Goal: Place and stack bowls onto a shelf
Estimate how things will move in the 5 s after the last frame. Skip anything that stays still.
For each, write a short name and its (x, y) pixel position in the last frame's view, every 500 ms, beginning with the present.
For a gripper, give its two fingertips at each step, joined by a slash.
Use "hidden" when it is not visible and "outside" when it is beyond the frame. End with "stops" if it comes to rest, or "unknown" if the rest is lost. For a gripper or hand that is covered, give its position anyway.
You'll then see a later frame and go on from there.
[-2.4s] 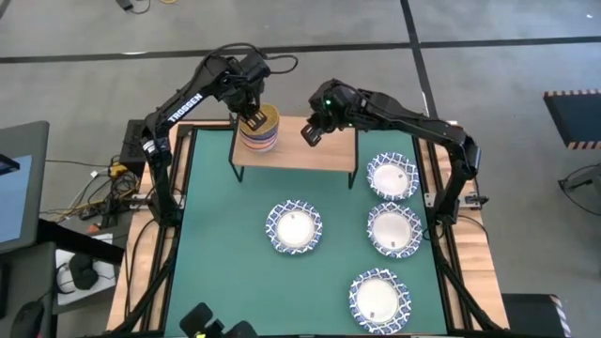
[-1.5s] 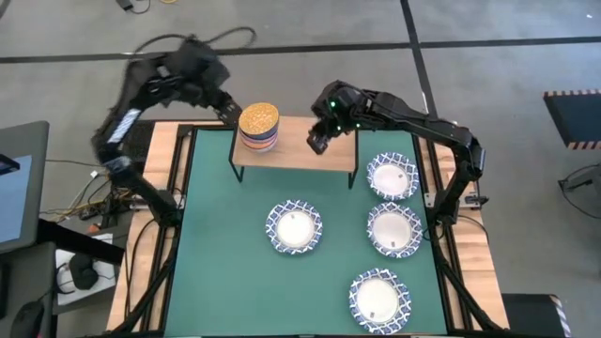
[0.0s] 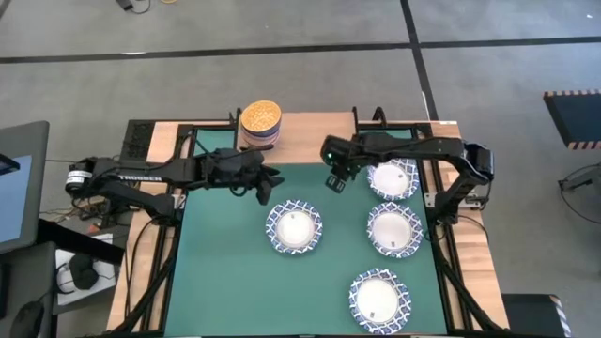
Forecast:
blue patterned paper plate: (393, 177) (393, 177) (393, 177) (395, 168) (398, 153) (388, 117) (338, 109) (325, 120) (325, 124) stops
blue patterned paper plate: (294, 226) (294, 226) (294, 226) (294, 226) (294, 226) (294, 226) (294, 226) (294, 226) (291, 227) (286, 228) (289, 243)
robot's left gripper: (281, 172)/(284, 178) (276, 174)/(281, 180) (276, 172)/(281, 179) (278, 177)/(282, 184) (278, 184)/(281, 191) (283, 193)/(286, 200) (281, 197)/(285, 205) (269, 204)/(273, 211) (268, 209)/(273, 216) (269, 220)/(273, 226) (275, 223)/(275, 223)
robot's right gripper: (335, 171)/(339, 166) (343, 179)/(347, 173) (370, 201)/(378, 193) (373, 197)/(379, 192) (379, 191)/(379, 191) (375, 137)/(376, 136) (325, 128)/(325, 128) (322, 144)/(325, 140) (327, 136)/(337, 125) (338, 164)/(348, 154) (342, 199)/(351, 189)

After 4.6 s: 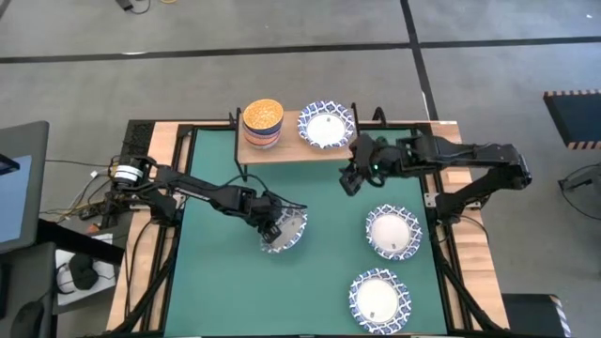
blue patterned paper plate: (284, 228) (290, 247) (290, 247) (293, 247) (291, 232) (306, 190) (320, 148) (321, 142) (322, 135) stops
robot's left gripper: (269, 221)/(273, 225) (278, 221)/(278, 221) (294, 221)/(294, 221) (283, 227)/(283, 227) (280, 223)/(280, 223) (271, 206)/(271, 206) (267, 197)/(267, 197) (267, 187)/(267, 187) (267, 187)/(267, 187) (267, 187)/(267, 187) (277, 185)/(277, 185)
robot's right gripper: (339, 170)/(348, 160) (343, 207)/(352, 198) (322, 231)/(331, 225) (311, 249)/(319, 244) (314, 229)/(315, 229) (332, 190)/(333, 190) (345, 154)/(346, 154) (351, 122)/(351, 122) (345, 124)/(349, 125) (346, 134)/(353, 135) (343, 119)/(349, 119)

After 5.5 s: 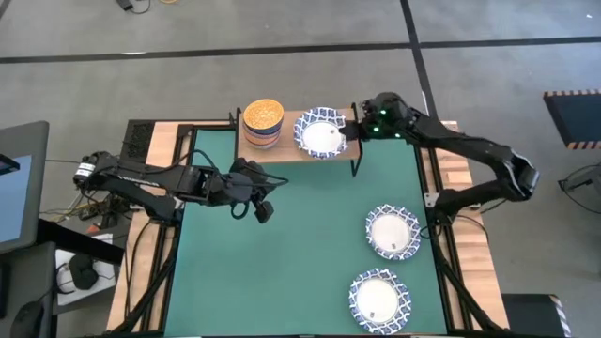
blue patterned paper plate: (393, 232) (393, 232) (393, 232) (392, 233) (383, 235) (356, 222) (332, 155) (322, 127) stops
robot's left gripper: (276, 186)/(276, 186) (276, 179)/(276, 179) (281, 180)/(281, 180) (281, 187)/(281, 187) (282, 186)/(282, 186) (281, 177)/(283, 179) (284, 175)/(286, 179) (284, 175)/(286, 179) (281, 170)/(284, 174) (282, 171)/(284, 175) (278, 174)/(280, 178)
robot's right gripper: (338, 130)/(342, 130) (366, 185)/(369, 182) (381, 212)/(386, 202) (389, 215)/(395, 206) (390, 216)/(390, 216) (367, 202)/(367, 202) (353, 141)/(354, 141) (343, 119)/(345, 118) (343, 119)/(354, 117) (365, 180)/(376, 171) (374, 230)/(382, 217)

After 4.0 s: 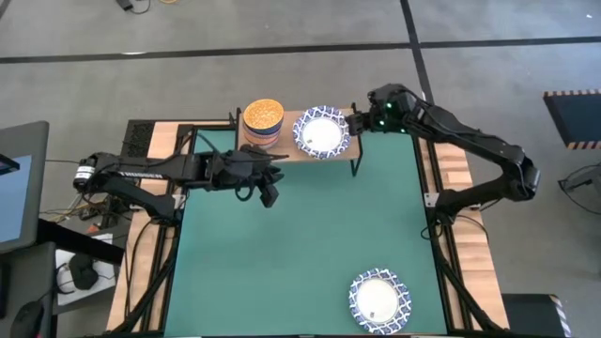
blue patterned paper plate: (379, 301) (379, 301) (379, 301) (379, 301) (379, 301) (369, 300) (337, 270) (319, 246) (323, 230) (332, 210) (326, 180)
robot's left gripper: (281, 170)/(284, 174) (282, 171)/(284, 175) (278, 174)/(280, 178) (280, 179)/(282, 184) (281, 199)/(283, 204) (277, 228)/(278, 233) (302, 235)/(305, 246) (305, 225)/(308, 232) (308, 220)/(308, 220) (315, 196)/(315, 196) (310, 121)/(310, 121)
robot's right gripper: (343, 119)/(354, 117) (365, 180)/(376, 171) (374, 230)/(382, 217) (382, 257)/(388, 243) (383, 277)/(388, 264) (375, 278)/(376, 278) (343, 244)/(343, 244) (333, 223)/(333, 223) (334, 212)/(334, 211) (355, 195)/(362, 186) (383, 172)/(394, 162)

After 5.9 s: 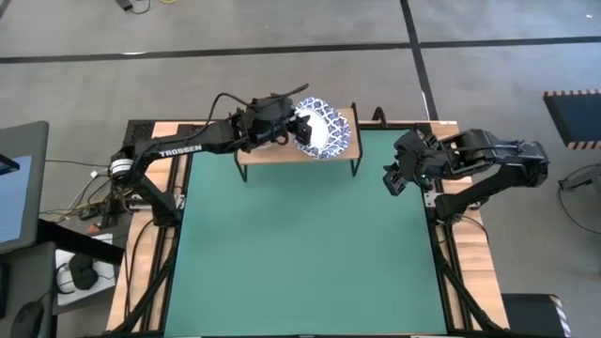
blue patterned paper plate: (316, 127) (316, 128) (316, 130) (321, 128) (325, 129) stops
robot's left gripper: (299, 108)/(309, 114) (284, 114)/(295, 122) (266, 120)/(277, 127) (238, 128)/(250, 135) (234, 133)/(246, 140) (234, 139)/(246, 144) (229, 147)/(241, 152) (230, 147)/(243, 152) (237, 155)/(247, 161) (274, 178)/(277, 182) (308, 204)/(308, 204)
robot's right gripper: (384, 168)/(395, 158) (343, 148)/(352, 137) (311, 136)/(318, 127) (318, 134)/(325, 125) (319, 138)/(325, 129) (315, 116)/(321, 106) (319, 136)/(323, 126) (311, 133)/(316, 123) (318, 126)/(324, 117) (316, 167)/(318, 162) (337, 181)/(337, 181)

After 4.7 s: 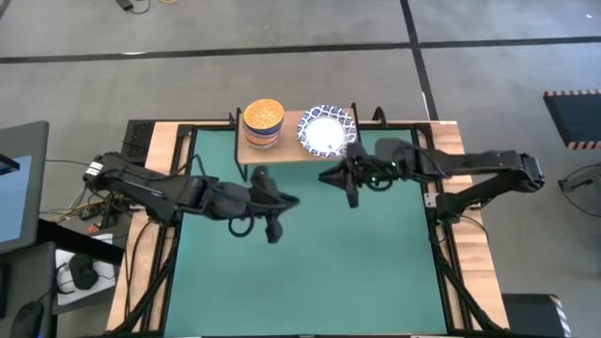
robot's left gripper: (296, 197)/(297, 198) (300, 204)/(300, 204) (282, 207)/(282, 207) (248, 194)/(248, 194) (248, 193)/(248, 193) (244, 189)/(244, 189) (232, 188)/(232, 188) (235, 190)/(235, 190) (236, 193)/(236, 193) stops
robot's right gripper: (319, 177)/(319, 174) (360, 175)/(360, 175) (367, 193)/(367, 192) (363, 214)/(363, 214) (366, 200)/(366, 200) (369, 194)/(369, 194) (379, 195)/(379, 195) (378, 198)/(378, 197) stops

